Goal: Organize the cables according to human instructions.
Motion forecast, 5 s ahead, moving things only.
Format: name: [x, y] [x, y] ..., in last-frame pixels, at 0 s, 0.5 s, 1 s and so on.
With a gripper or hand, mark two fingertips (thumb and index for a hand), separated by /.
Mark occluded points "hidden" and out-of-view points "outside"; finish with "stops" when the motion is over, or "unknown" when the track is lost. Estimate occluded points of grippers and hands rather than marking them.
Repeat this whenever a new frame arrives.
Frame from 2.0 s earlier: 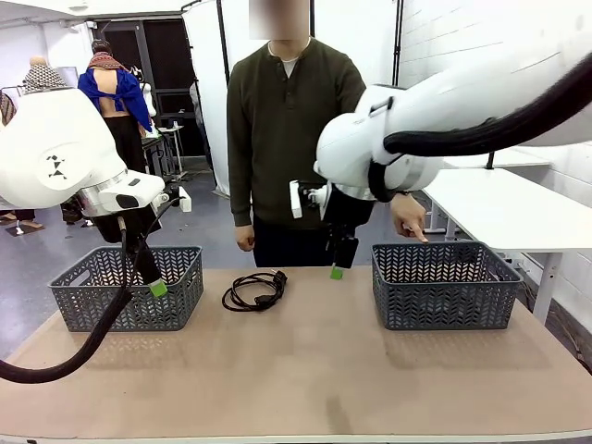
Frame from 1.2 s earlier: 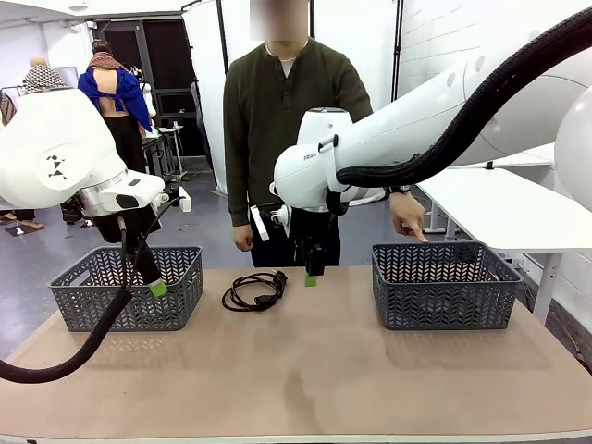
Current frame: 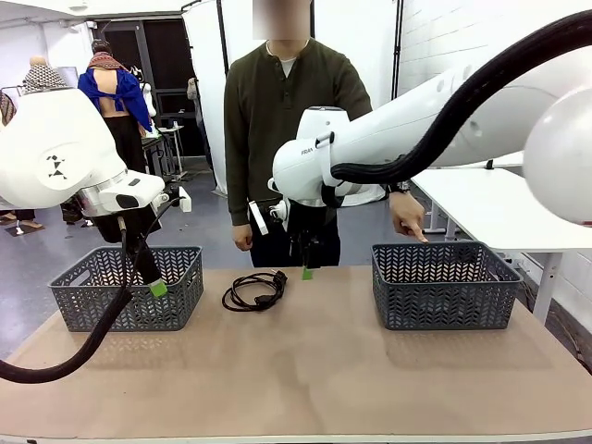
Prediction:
robot's right gripper: [297, 256]/[306, 279] [290, 255]/[306, 274] [276, 261]/[294, 278] [276, 260]/[295, 278] [276, 262]/[295, 279] [278, 274]/[298, 290] [275, 280]/[296, 295] [272, 286]/[293, 300] [270, 291]/[292, 305] [272, 295]/[294, 308] [274, 300]/[295, 312]

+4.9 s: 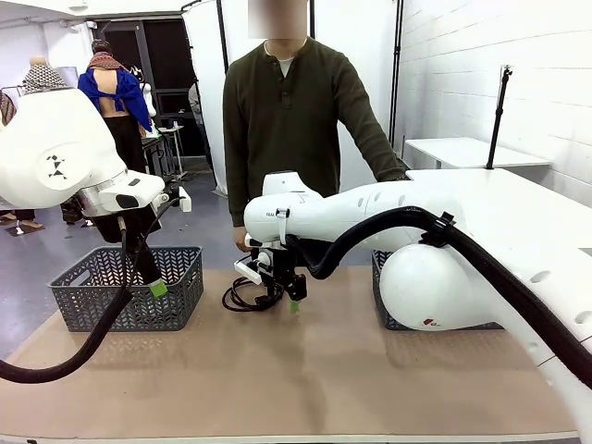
coiled black power cable: [254, 291] [260, 293] [266, 294] [272, 296] [278, 283] [284, 270] [294, 258] [308, 247] [322, 236] [329, 236] [336, 231]
hand on the right: outside outside outside outside outside outside outside [355, 245]/[362, 247] [342, 245]/[348, 245] stops
robot's right gripper: [274, 299]/[295, 311] [275, 302]/[297, 313] [285, 305]/[300, 312] [291, 307]/[296, 309] [290, 307]/[294, 309] [291, 283]/[294, 286] [302, 268]/[304, 270] [315, 253]/[318, 254] [326, 242]/[328, 244] [334, 242]/[336, 243] [340, 237]/[342, 238]

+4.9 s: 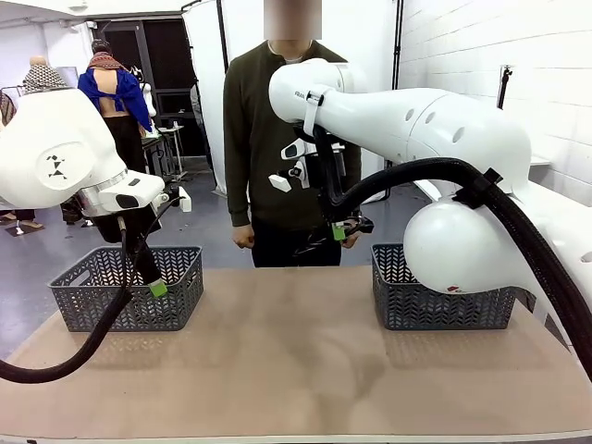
coiled black power cable: [334, 234] [344, 221] [351, 218] [357, 215] [363, 213] [384, 215] [411, 223] [432, 241] [435, 243] [435, 245] [436, 253]
robot's right gripper: [339, 239]/[341, 239] [343, 227]/[345, 228] [350, 220]/[351, 223] [352, 224]/[352, 226] [354, 223]/[355, 226] [380, 218]/[381, 221] [406, 234]/[406, 237] [425, 252]/[425, 255] [430, 254]/[431, 257] stops

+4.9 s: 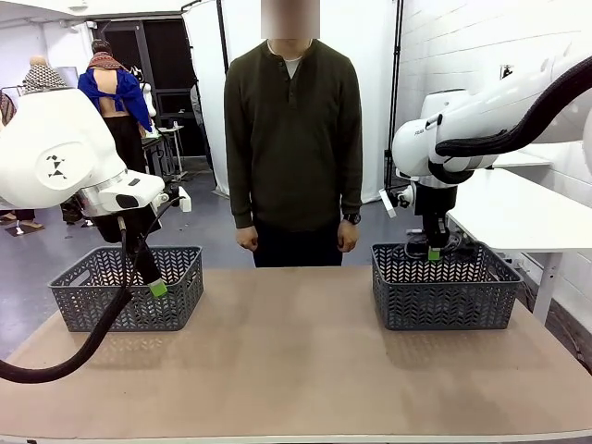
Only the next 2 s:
coiled black power cable: [436, 247] [437, 277] [438, 302] stops
robot's right gripper: [431, 254]/[434, 259] [428, 246]/[434, 260] [428, 239]/[436, 257] stops

